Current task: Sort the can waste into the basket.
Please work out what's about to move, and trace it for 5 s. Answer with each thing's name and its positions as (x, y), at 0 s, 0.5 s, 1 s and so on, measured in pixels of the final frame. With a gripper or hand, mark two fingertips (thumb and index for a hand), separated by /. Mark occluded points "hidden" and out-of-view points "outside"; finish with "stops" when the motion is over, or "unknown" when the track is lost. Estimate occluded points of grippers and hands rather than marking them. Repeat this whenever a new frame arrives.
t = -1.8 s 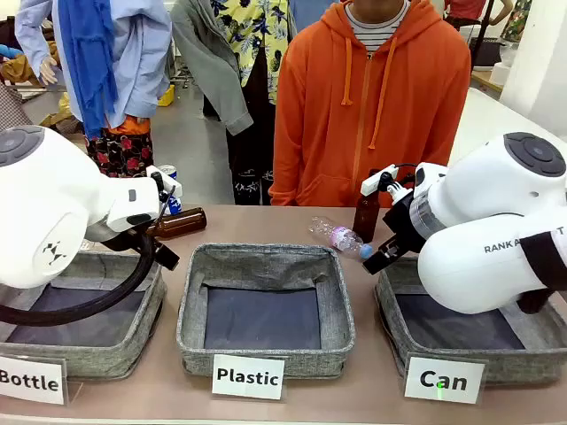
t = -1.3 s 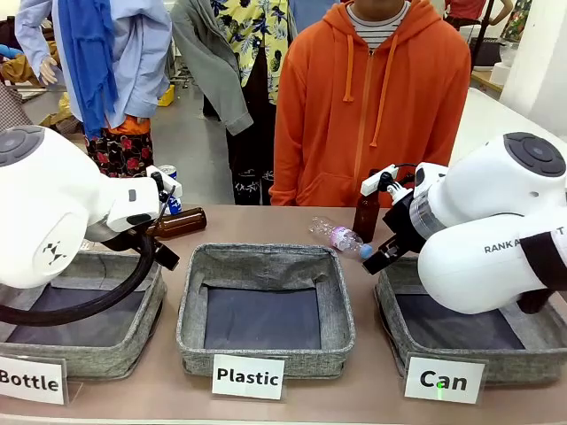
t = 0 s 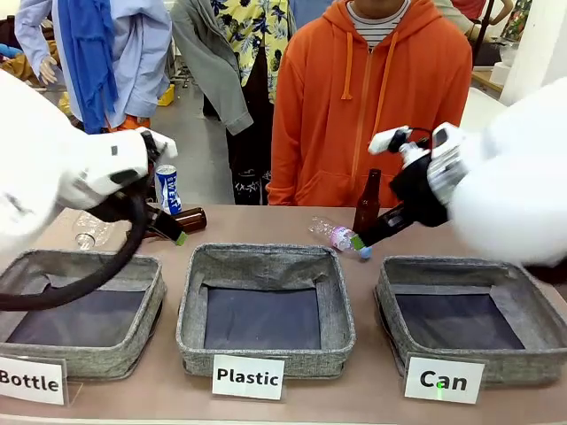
brown glass bottle: (368, 208) (368, 208) (368, 208) (368, 208) (367, 207) (367, 207) (355, 189) (310, 158) (228, 163) (161, 214) (132, 283)
person's hand: outside outside outside (320, 158)/(317, 165) (341, 176)/(339, 185) (363, 194)/(360, 206) (366, 186)/(361, 202) (324, 156)/(312, 174) (246, 167)/(219, 178) (179, 221)/(144, 220) (150, 281)/(113, 280)
robot's left gripper: (182, 242)/(148, 226) (63, 207)/(74, 219) outside outside outside (24, 164)/(32, 186) (102, 157)/(97, 154) (103, 159)/(96, 159) (105, 155)/(105, 153) outside outside
robot's right gripper: (385, 226)/(354, 243) (489, 218)/(486, 197) outside outside outside stops

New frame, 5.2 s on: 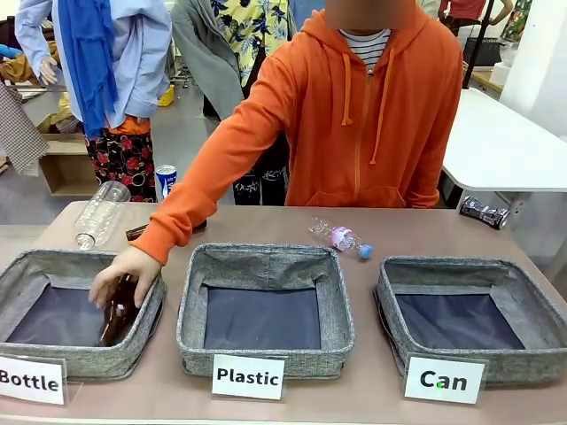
brown glass bottle: (120, 310) (104, 313) stops
blue and white can: (168, 189) (168, 189) (168, 189) (168, 189) (168, 189) (168, 189) (169, 189) (170, 189) (170, 188) (168, 183) (136, 166)
small plastic bottle with pink label: (340, 237) (340, 237) (340, 237) (340, 237) (340, 237) (340, 237) (340, 237) (340, 237) (340, 237) (338, 231) (317, 208)
person's hand: (138, 305)/(100, 304) (195, 211)/(168, 218) (320, 158)/(320, 167) outside outside outside outside outside (352, 224)/(339, 236) (342, 221)/(329, 236) (329, 199)/(309, 217)
robot's left gripper: outside outside outside/(6, 156) (93, 172)/(101, 159) (136, 181)/(136, 168) (156, 193)/(153, 180) (166, 195)/(161, 182) (172, 195)/(166, 183) (180, 193)/(173, 182) (186, 190)/(180, 182) (163, 166)/(161, 163)

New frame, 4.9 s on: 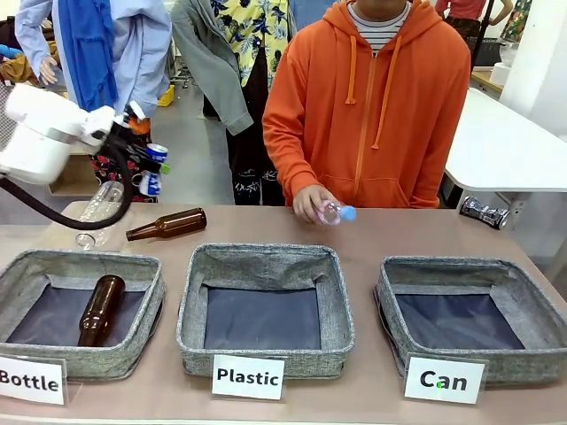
blue and white can: (153, 170) (66, 151) (12, 226) (51, 217) (75, 214) (150, 205) (335, 206) (475, 225) (491, 249) (494, 257) (484, 300)
small plastic bottle with pink label: (325, 211) (283, 195) (220, 283) (226, 306) (234, 320) (249, 321) (255, 321) stops
person's hand: (338, 203)/(318, 220) (296, 184)/(272, 207) (240, 282)/(201, 286) (253, 244)/(221, 251) (282, 196)/(265, 203) outside outside outside outside outside outside
robot's left gripper: (172, 173)/(171, 171) (89, 163)/(89, 163) (39, 238)/(39, 238) (55, 235)/(55, 235) (105, 223)/(105, 223) (173, 222)/(173, 222) (390, 221)/(390, 221) (514, 251)/(514, 251) (524, 274)/(524, 274) (531, 285)/(519, 263) (529, 298)/(514, 265)

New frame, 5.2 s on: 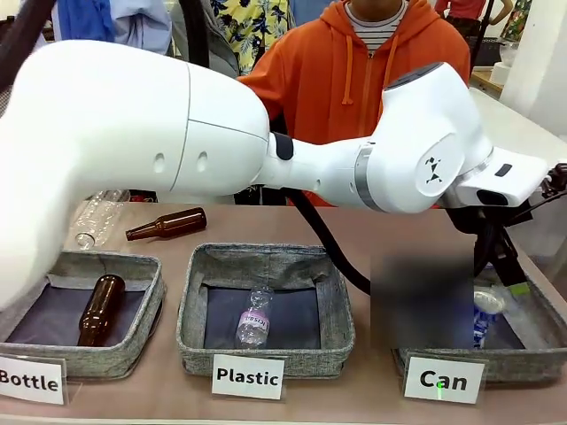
blue and white can: (478, 321) (438, 326) (430, 325) stops
small plastic bottle with pink label: (254, 321) (254, 321) (254, 321) (254, 321) (254, 321) (254, 321) (246, 320) (231, 320) (224, 320) stops
large clear plastic bottle: (101, 214) (100, 215) (98, 216) (103, 210) (149, 197) (237, 246) (284, 288) (274, 305) (277, 305) stops
person's hand: outside (130, 205)/(90, 196) (127, 215)/(91, 203) (131, 208)/(96, 198) (174, 195)/(133, 188) (248, 230)/(215, 240) (300, 254)/(267, 273) (308, 231)/(276, 245) (309, 182)/(296, 193) (316, 172)/(313, 182) outside
robot's left gripper: (527, 294)/(513, 259) (524, 291)/(509, 251) (495, 258)/(470, 226) (355, 126)/(340, 126) (77, 144)/(94, 162) (33, 185)/(54, 207) (26, 176)/(47, 197) stops
robot's right gripper: outside outside outside outside (510, 232)/(524, 191) (496, 234)/(506, 194) (497, 233)/(508, 192) (497, 233)/(508, 192) (496, 232)/(506, 192) (468, 180)/(447, 173) (515, 166)/(478, 175)

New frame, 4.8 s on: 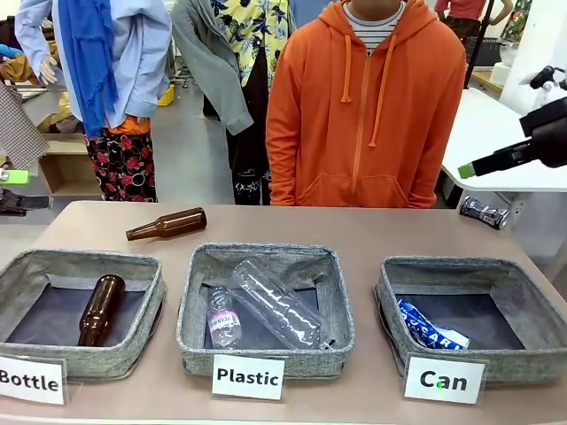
brown glass bottle: (169, 225) (169, 225) (169, 225) (169, 225) (169, 225) (171, 223) (171, 213) (152, 247) (134, 281) (127, 295) (127, 295)
dented black can: (484, 212) (484, 212) (484, 212) (484, 212) (484, 212) (484, 212) (484, 212) (484, 212) (484, 212) (490, 205) (501, 193)
person's hand: outside outside (300, 198)/(293, 206) (233, 191)/(212, 196) (197, 221)/(175, 211) (195, 227)/(172, 214) (196, 215)/(170, 206) (178, 240)/(147, 235) (159, 265)/(124, 264) (168, 256)/(137, 258) (196, 225)/(174, 229)
robot's left gripper: (27, 179)/(48, 200) (26, 179)/(48, 200) (27, 179)/(48, 200) (26, 179)/(48, 201) (27, 179)/(48, 201) (26, 179)/(48, 200) (26, 179)/(48, 200) (3, 160)/(32, 187) outside outside outside
robot's right gripper: (494, 163)/(462, 172) (503, 167)/(468, 177) (522, 167)/(489, 181) (543, 152)/(517, 173) (493, 157)/(473, 175) (496, 166)/(479, 184) (494, 193)/(482, 209) (483, 207)/(472, 221) (479, 213)/(471, 223) (477, 215)/(474, 218) (481, 205)/(476, 210)

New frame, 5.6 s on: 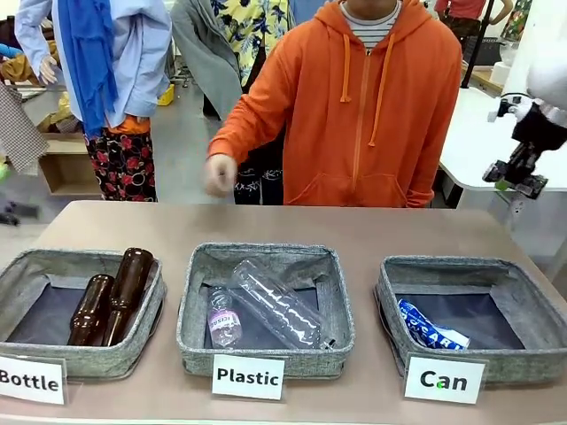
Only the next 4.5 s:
dented black can: (515, 179) (520, 248) (523, 284) (515, 290) (492, 303) (478, 311) stops
person's hand: (229, 188)/(219, 194) (293, 189)/(290, 200) outside outside outside outside outside outside outside outside
robot's left gripper: (6, 182)/(42, 217) (88, 283)/(96, 294) (77, 275)/(92, 289) stops
robot's right gripper: (498, 185)/(496, 192) (500, 261)/(507, 274) (509, 284)/(520, 300) (503, 267)/(529, 305) (498, 249)/(527, 294) (487, 226)/(514, 262) (435, 203)/(440, 199) (427, 246)/(410, 231) stops

